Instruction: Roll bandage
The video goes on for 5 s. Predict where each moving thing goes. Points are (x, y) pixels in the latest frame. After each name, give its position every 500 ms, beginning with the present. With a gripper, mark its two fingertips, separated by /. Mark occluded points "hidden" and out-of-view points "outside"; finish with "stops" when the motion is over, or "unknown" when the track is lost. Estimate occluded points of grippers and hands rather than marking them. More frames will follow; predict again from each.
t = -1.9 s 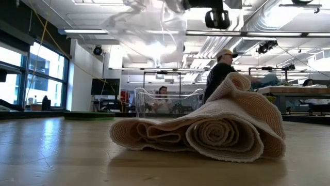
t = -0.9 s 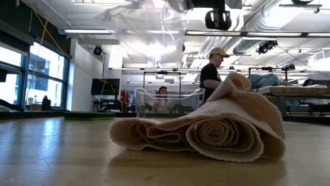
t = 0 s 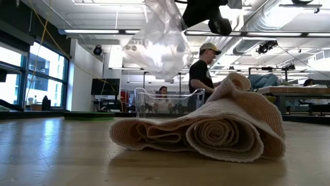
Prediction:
clear plastic zip bag: (159, 40) (155, 37) (154, 29) (151, 40) (150, 40) (150, 42) (152, 42) (152, 38) (148, 39) (101, 62) (72, 74)
robot's left gripper: outside outside outside outside (150, 9)/outside (145, 19)/(148, 11) (147, 16)/(147, 16) (140, 21)/(140, 21) (123, 18)/(123, 18) (96, 32)/(96, 32) (38, 52)/(38, 52)
robot's right gripper: (181, 31)/(181, 31) (176, 32)/(176, 32) (180, 29)/(180, 29) (183, 30)/(183, 30) (182, 23)/(182, 23) (180, 20)/(180, 20) (178, 7)/(178, 7) (185, 6)/(186, 9) (199, 18)/(204, 30) (252, 27)/(259, 39) (262, 13)/(289, 39)

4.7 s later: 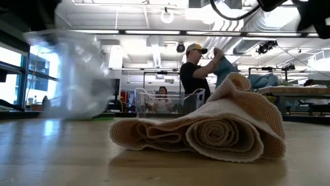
clear plastic zip bag: (72, 76) (72, 73) (72, 75) (61, 70) (28, 61) (88, 87) (101, 49) (156, 38) (173, 39) (198, 39) (217, 38)
robot's left gripper: (58, 45)/(58, 45) (45, 50)/(45, 50) (49, 52)/(49, 52) (15, 53)/(15, 53) (9, 19)/(9, 19) (60, 73)/(60, 73) (85, 32)/(85, 32) (132, 26)/(133, 26) (146, 17)/(146, 17) (170, 22)/(170, 22) (191, 11)/(191, 11)
robot's right gripper: (279, 12)/(294, 38) (257, 15)/(280, 42) outside/(243, 31) outside/(259, 55) (288, 35)/outside outside (295, 14)/outside outside/(186, 37) outside/(198, 15) outside/(227, 21) (209, 0)/(241, 24)

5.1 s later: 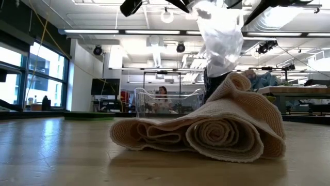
clear plastic zip bag: (220, 37) (212, 37) (202, 31) (142, 28) (135, 38) (129, 47) (123, 54) (122, 52) (118, 51) (103, 57) (87, 63)
robot's left gripper: (190, 11)/(190, 11) (190, 11)/(191, 10) (157, 6)/outside outside outside (115, 25)/(131, 18) (112, 40)/(128, 36) (103, 40)/(103, 40) (100, 35)/(100, 35) (95, 35)/(95, 35) (27, 27)/(27, 27)
robot's right gripper: (212, 2)/(244, 24) (229, 14)/(229, 15) (224, 16)/(224, 16) (165, 18)/(165, 18) (146, 39)/(146, 39) (146, 43)/(146, 43) (145, 41)/(145, 41) (142, 37)/(142, 37) (154, 49)/(154, 49) (149, 37)/(155, 46) (186, 40)/(196, 53)

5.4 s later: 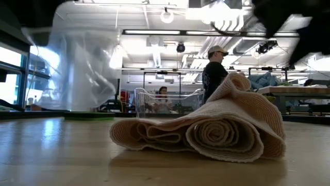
clear plastic zip bag: (75, 68) (88, 92) (87, 95) (86, 96) (85, 94) (90, 93) stops
beige elastic bandage: (206, 126) (206, 126) (206, 126) (206, 126) (206, 126) (206, 126) (210, 126) (214, 128) (214, 129) (215, 130) (220, 130)
robot's left gripper: (43, 46)/(43, 46) (56, 84)/(56, 84) (50, 97)/(50, 97) (59, 97)/(59, 97) (59, 95)/(59, 95) (64, 92)/(64, 92) (57, 92)/(57, 92) (60, 92)/(60, 92) stops
robot's right gripper: (261, 43)/(279, 65) (300, 27)/outside (218, 44)/(247, 67) (199, 36)/(222, 58) (197, 19)/(240, 76) (211, 53)/(291, 100) (210, 110)/(292, 138) (208, 113)/(285, 143) (186, 104)/(260, 138) (194, 122)/(274, 156) (194, 121)/(271, 155)

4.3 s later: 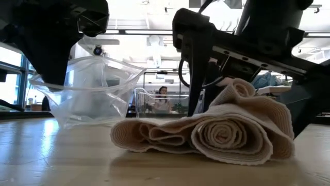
clear plastic zip bag: (89, 91) (89, 91) (90, 90) (119, 74) (172, 50) (213, 40) (224, 45) (242, 56) (246, 65) (250, 65) (253, 66)
beige elastic bandage: (213, 130) (218, 130) (226, 130) (231, 80) (188, 8) hidden hidden (242, 15) (257, 27) (268, 29) (279, 31)
robot's left gripper: (59, 92)/(59, 92) (58, 92)/(58, 92) (59, 91)/(59, 91) (88, 60)/(88, 60) (152, 35)/(152, 35) outside outside outside (258, 17)/(258, 17) outside (269, 17)/(269, 17)
robot's right gripper: (193, 122)/(275, 156) (198, 125)/(278, 157) (220, 148)/(295, 171) (270, 142)/(277, 144) outside outside outside outside (271, 7)/(276, 10) (283, 2)/(288, 6) (256, 18)/(261, 21)

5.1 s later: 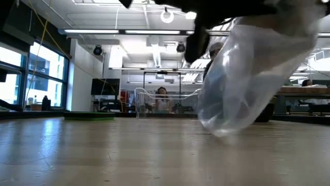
clear plastic zip bag: (254, 66) (253, 45) (251, 46) (245, 42) (246, 50) (249, 63) (252, 75) (227, 80) (224, 81) (229, 78) (232, 89)
beige elastic bandage: (281, 31) (290, 30) (278, 31) (266, 26) (264, 34) (264, 46) (264, 58) (253, 71) (251, 71) (246, 71) (250, 85)
robot's left gripper: outside outside outside outside outside outside (253, 31)/outside (185, 44)/(196, 13) (136, 128)/(147, 117) (191, 141)/(192, 141) (201, 150)/(202, 150)
robot's right gripper: (260, 23)/(264, 26) (313, 38)/(318, 41) (303, 30)/(307, 33) (258, 15)/(262, 18) (254, 22)/(257, 25) (251, 25)/(254, 29) (254, 44)/(257, 47) (243, 68)/(246, 71) (239, 66)/(242, 69) (234, 65)/(237, 68) (223, 88)/(226, 91)

